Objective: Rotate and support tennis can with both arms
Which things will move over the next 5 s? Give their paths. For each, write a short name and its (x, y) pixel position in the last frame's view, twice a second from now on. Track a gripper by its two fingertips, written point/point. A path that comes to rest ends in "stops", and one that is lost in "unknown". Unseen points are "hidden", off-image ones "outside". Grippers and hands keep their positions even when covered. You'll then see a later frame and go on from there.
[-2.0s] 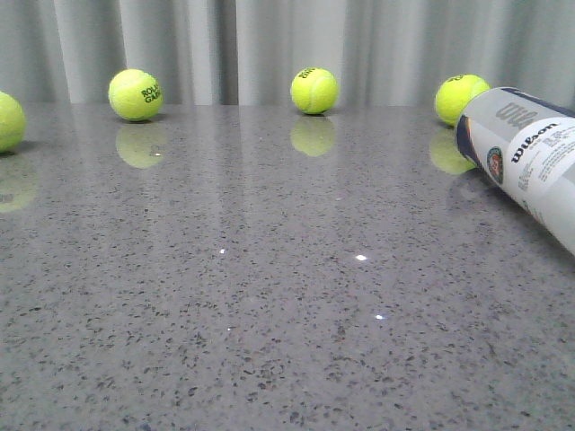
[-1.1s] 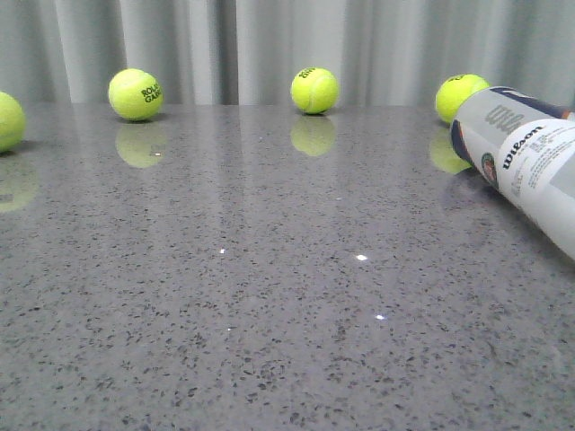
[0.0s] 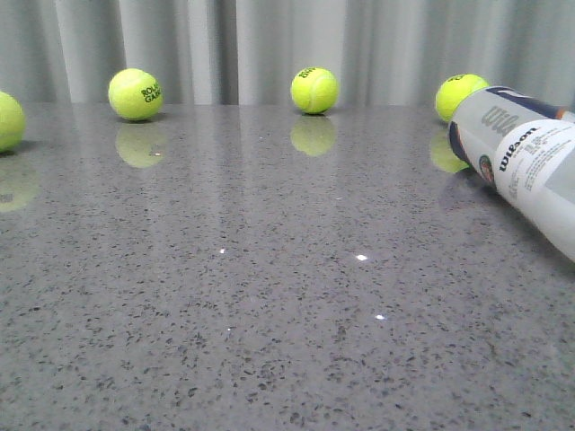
white Wilson tennis ball can: (528, 162) (533, 160) (535, 160) (492, 111) (414, 108) (379, 149) (377, 160) (381, 170) (395, 209) (396, 219) (397, 229)
robot's right gripper: outside outside outside outside (469, 168)/(474, 147) (430, 224)/(420, 191) (432, 229)/(419, 188) (450, 164)/(436, 129) (497, 51)/(497, 51) outside outside

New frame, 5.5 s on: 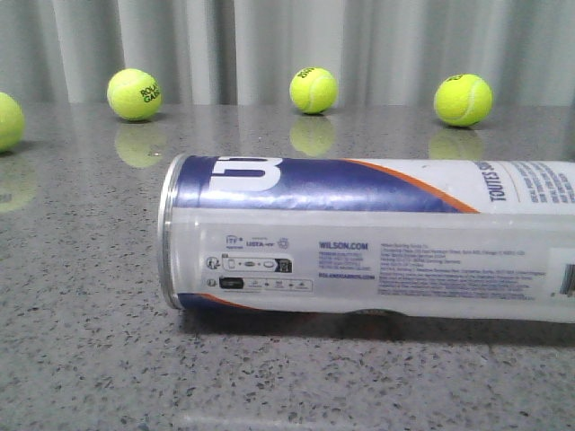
white Wilson tennis ball can: (397, 239) (394, 214) (385, 179) (387, 193) (392, 203) (391, 199) (388, 181) (387, 163) (392, 109) (391, 19) (161, 56)
robot's left gripper: outside outside outside (9, 114)/(63, 69) (134, 192)/(173, 121) (230, 190)/(263, 114) (318, 170)/(347, 103) (335, 126)/(339, 116) (340, 19)/(342, 14) outside outside

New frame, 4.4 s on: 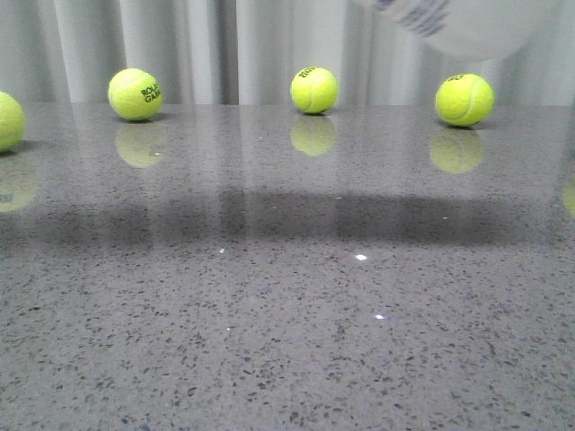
white Wilson tennis ball can: (449, 11) (158, 52) (174, 73) (187, 90) (168, 85) (187, 83) (200, 83) (205, 83) stops

